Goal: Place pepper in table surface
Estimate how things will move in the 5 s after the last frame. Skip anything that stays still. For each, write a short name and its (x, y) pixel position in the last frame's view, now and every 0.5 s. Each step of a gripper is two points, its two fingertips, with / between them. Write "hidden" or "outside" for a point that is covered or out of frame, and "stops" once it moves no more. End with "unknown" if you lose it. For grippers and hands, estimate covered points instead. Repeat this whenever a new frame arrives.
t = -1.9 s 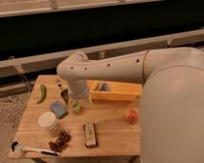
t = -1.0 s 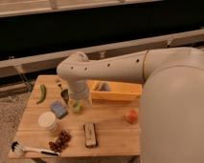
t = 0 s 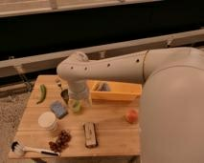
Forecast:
robot's right gripper: (72, 107)/(91, 105) (70, 105)/(89, 103) (54, 97)/(73, 93) (39, 89)/(57, 85) (35, 92)/(52, 88) (31, 95)/(47, 90) (30, 96)/(46, 91) (34, 97)/(49, 91) (34, 97)/(49, 91) (37, 95)/(48, 91) (46, 91)/(48, 91)

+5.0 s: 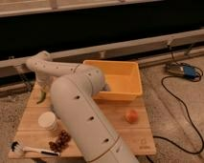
green pepper: (43, 94) (43, 94) (43, 94) (43, 94) (43, 94) (43, 94) hidden (42, 90) (41, 88) (40, 85) (40, 84)
robot's right gripper: (46, 91)/(48, 91) (45, 93)/(52, 89) (35, 97)/(50, 89) (34, 96)/(49, 89) (36, 96)/(50, 90) (38, 97)/(48, 92) (43, 96)/(44, 95) (43, 93)/(44, 92) (40, 85)/(41, 84) (38, 81)/(40, 81) (36, 83)/(41, 80)

